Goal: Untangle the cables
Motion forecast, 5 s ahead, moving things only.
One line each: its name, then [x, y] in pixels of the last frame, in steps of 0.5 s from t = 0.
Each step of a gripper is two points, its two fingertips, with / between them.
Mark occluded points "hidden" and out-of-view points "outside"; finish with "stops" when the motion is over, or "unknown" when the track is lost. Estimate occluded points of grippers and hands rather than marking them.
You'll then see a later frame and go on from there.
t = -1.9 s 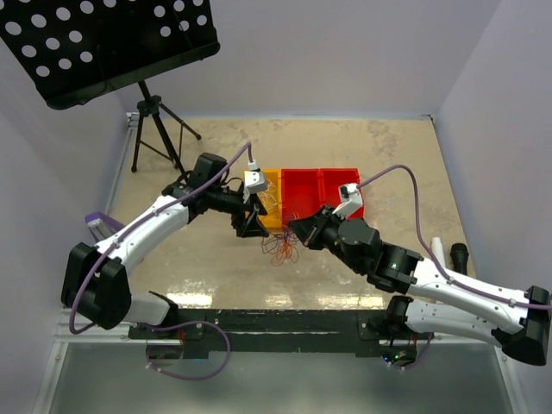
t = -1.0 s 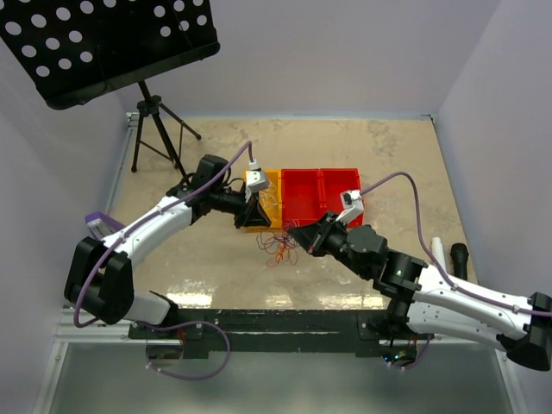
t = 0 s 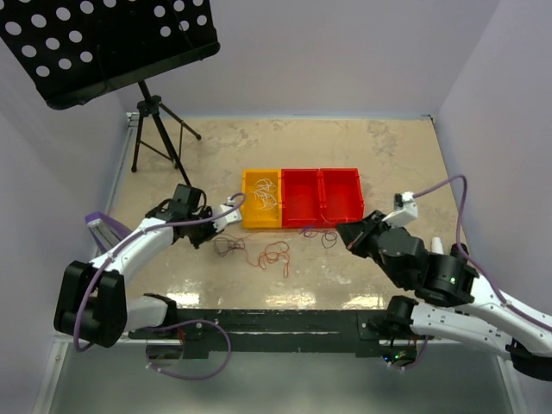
purple cable: [320, 236] [318, 238] [313, 239] hidden hidden hidden hidden hidden hidden [337, 204] [337, 204]
purple cable: [227, 246] [215, 249] [207, 252] [206, 253] [206, 253] [207, 253] [208, 254] [210, 254] [214, 250] [216, 249] hidden
orange cable: [261, 253] [251, 256] [238, 257] [237, 257] [237, 257] [237, 257] [237, 257] [238, 257] [238, 254] [236, 250] [236, 248]
orange cable: [289, 242] [289, 237] [253, 240] stops
robot's left gripper: [211, 238]/[211, 238] [206, 240]/[206, 240] [182, 244]/[182, 244] [184, 247]/[184, 247] [187, 247]/[187, 247] [188, 247]/[188, 247] [189, 248]/[189, 248] [192, 245]/[192, 245] [201, 230]/[201, 230] [207, 228]/[207, 228] [208, 230]/[208, 230]
robot's right gripper: [338, 224]/[338, 224] [342, 226]/[342, 226] [318, 231]/[334, 235] [306, 244]/[320, 247] [314, 237]/[324, 239] [313, 216]/[313, 216] [329, 182]/[329, 182] [337, 183]/[337, 183] [296, 186]/[313, 189] [231, 277]/[242, 267] [195, 278]/[210, 267]

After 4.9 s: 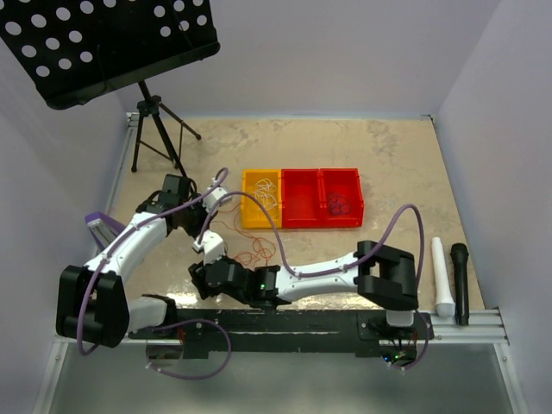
purple cable: hidden hidden hidden [216, 251] [215, 251] [215, 251] [214, 251] [234, 240] [289, 203] [364, 159] [355, 162]
orange cable: [253, 241] [253, 241] [253, 241] hidden hidden hidden hidden [254, 243] [277, 240] [285, 244] [285, 247]
robot's left gripper: [208, 229]/[208, 229] [208, 231]/[208, 231] [204, 232]/[204, 232] [205, 234]/[205, 234] [203, 238]/[203, 238] [201, 239]/[201, 239] [199, 241]/[199, 241] [201, 241]/[201, 241] [198, 243]/[198, 243] [190, 240]/[190, 240] [191, 243]/[191, 243]
robot's right gripper: [194, 279]/[208, 267] [205, 255]/[221, 249] [206, 253]/[214, 251] [214, 250]/[225, 247] [222, 245]/[232, 242] [218, 246]/[227, 243] [220, 245]/[220, 245] [239, 222]/[239, 222] [317, 177]/[317, 177] [394, 146]/[394, 146] [371, 145]/[371, 145]

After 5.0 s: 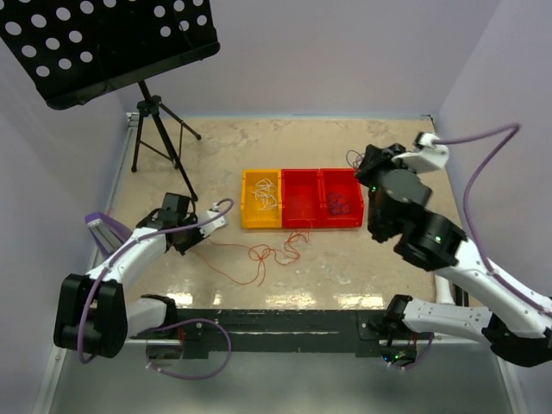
purple cable: [356, 160] [339, 202] [339, 202] [339, 202] [339, 202] [339, 202] [339, 202] hidden hidden hidden [339, 202]
orange cable: [235, 260] [234, 242] [233, 192] [221, 200] [220, 194] [220, 203] [219, 202] [218, 206] stops
orange cable: [285, 247] [285, 247] [278, 240] [276, 239] [275, 239] [274, 239] [273, 240] [295, 182] [315, 150] [312, 158] hidden
robot's left gripper: [191, 243]/[191, 243] [205, 208]/[205, 208] [215, 147]/[215, 147] [206, 141]/[206, 141] [206, 147]/[206, 147] [204, 153]/[204, 153] [200, 155]/[200, 155] [203, 158]/[203, 158] [202, 160]/[202, 160] stops
robot's right gripper: [371, 145]/[371, 145] [353, 154]/[353, 154] [340, 171]/[345, 173] [325, 167]/[343, 174] [283, 237]/[303, 238] [291, 241]/[305, 243] [294, 232]/[294, 232] [302, 177]/[302, 177] [325, 141]/[325, 141] [318, 144]/[318, 144] [308, 175]/[308, 175]

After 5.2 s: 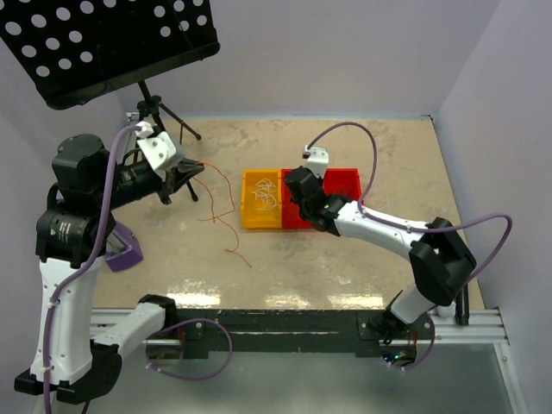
orange cable: [221, 210] [221, 210] [236, 191] [273, 150] [301, 142] [307, 128] [308, 127] [306, 174] [305, 191] [302, 198] [302, 200]
robot's left gripper: [204, 165]/[204, 165] [203, 165]/[203, 165] [215, 147]/[215, 147] [262, 95]/[262, 95] [300, 82]/[300, 82] [308, 80]/[308, 80] [303, 64]/[303, 64] [308, 154]/[308, 154] [300, 187]/[300, 187] [294, 195]/[294, 195] [297, 178]/[307, 194]
robot's right gripper: [301, 185]/[301, 185] [298, 199]/[305, 200] [297, 179]/[312, 182] [334, 158]/[354, 169] [353, 167]/[371, 180] [356, 173]/[373, 185] [352, 174]/[370, 185] [356, 172]/[374, 184] [357, 172]/[375, 184] [356, 173]/[374, 185] [352, 173]/[371, 184]

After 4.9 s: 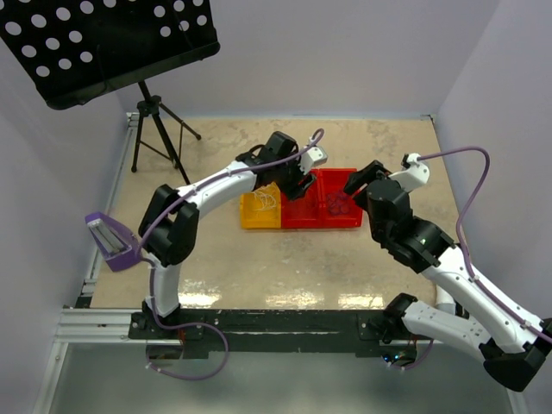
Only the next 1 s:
robot's left gripper: [296, 182]/[305, 196] [296, 169]/[307, 187] [279, 153]/[296, 171]
robot's right gripper: [352, 173]/[371, 185] [349, 173]/[368, 184] [326, 178]/[352, 188]

